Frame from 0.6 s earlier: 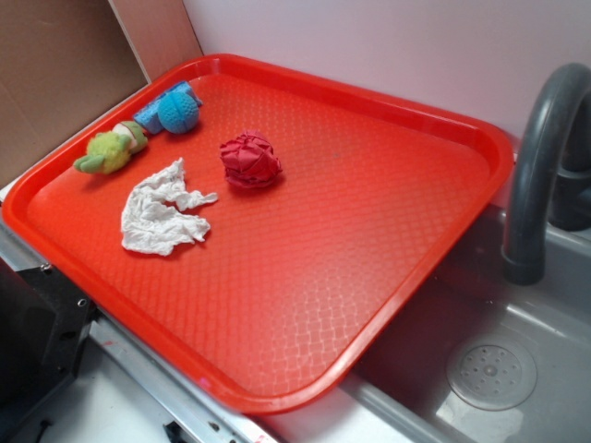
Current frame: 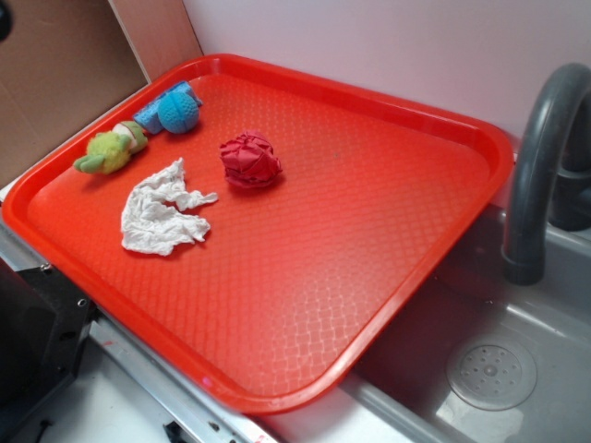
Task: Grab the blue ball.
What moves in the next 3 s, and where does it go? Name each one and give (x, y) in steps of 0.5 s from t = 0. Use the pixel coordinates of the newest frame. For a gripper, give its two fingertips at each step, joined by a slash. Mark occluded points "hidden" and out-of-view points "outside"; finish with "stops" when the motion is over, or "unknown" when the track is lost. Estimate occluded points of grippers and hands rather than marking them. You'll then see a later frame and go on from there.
blue ball: (178, 113) (178, 113) (179, 111) (181, 109) (183, 109) (185, 107) (183, 89)
robot's right gripper: outside/(7, 18) (62, 33)/(137, 5) (134, 78)/(196, 42) (151, 111)/(206, 82) (170, 125)/(222, 99) (182, 124)/(216, 108) (191, 105)/(222, 99)

